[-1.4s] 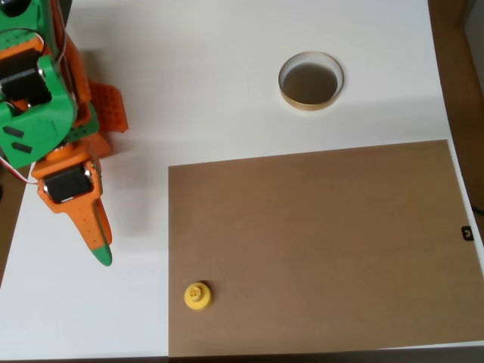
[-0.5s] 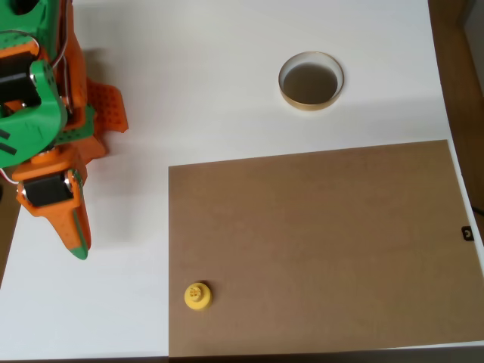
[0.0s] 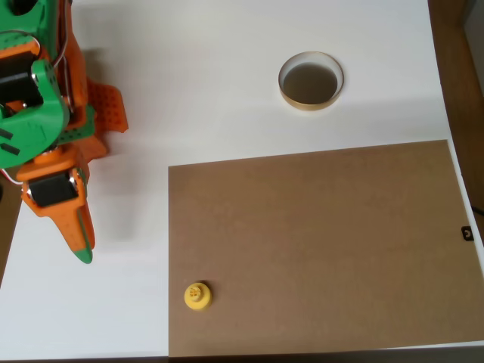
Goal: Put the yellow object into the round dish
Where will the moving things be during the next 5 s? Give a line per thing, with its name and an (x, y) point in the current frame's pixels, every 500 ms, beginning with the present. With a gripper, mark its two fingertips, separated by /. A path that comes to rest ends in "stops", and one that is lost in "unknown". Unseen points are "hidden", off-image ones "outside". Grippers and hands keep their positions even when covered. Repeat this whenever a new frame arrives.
gripper: (92, 254)/(91, 260) (90, 254)/(89, 259) (90, 254)/(89, 258) (90, 255)/(89, 258) (90, 255)/(89, 257) (90, 254)/(89, 257) (90, 254)/(89, 257) (90, 254)/(89, 256) (91, 254)/(91, 257) (112, 248)/(115, 258) (126, 249)/(135, 264)

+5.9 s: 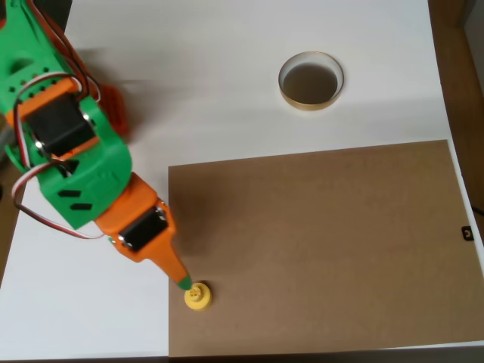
yellow cylindrical peg: (197, 296) (197, 296) (197, 296) (198, 296) (198, 297) (192, 262) (187, 226) (166, 202) (172, 184) (192, 159) (215, 135)
gripper: (170, 269)/(184, 285) (188, 268)/(212, 291) (185, 284)/(212, 313) (192, 287)/(217, 313) (193, 290)/(204, 301) (196, 276)/(208, 286) (186, 226)/(198, 231) (169, 205)/(180, 208) (167, 189)/(178, 190) (192, 166)/(205, 165) (214, 139)/(228, 136)

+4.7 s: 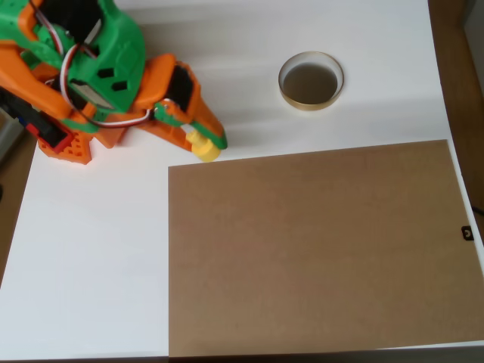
yellow cylindrical peg: (203, 147) (223, 127) (247, 109) (268, 87) (287, 77) (303, 73) (311, 67) (313, 71) (314, 75) stops
gripper: (203, 152)/(217, 150) (220, 133)/(235, 129) (239, 118)/(253, 113) (262, 93)/(275, 87) (279, 85)/(292, 78) (297, 80)/(309, 73) (303, 75)/(315, 68) (302, 75)/(316, 67) (300, 80)/(329, 65) (290, 139)/(332, 128) (228, 231)/(268, 247)

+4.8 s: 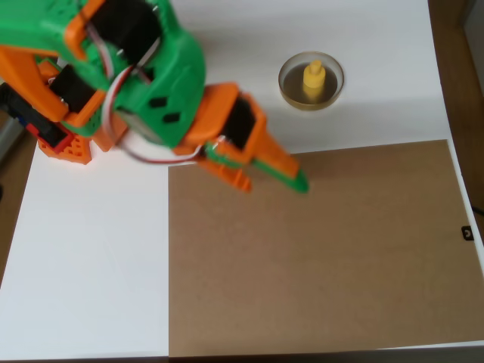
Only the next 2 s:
gripper: (255, 192)/(299, 195) (191, 264)/(222, 291) (157, 261)/(177, 289) (126, 246)/(135, 266) (131, 236)/(145, 253)

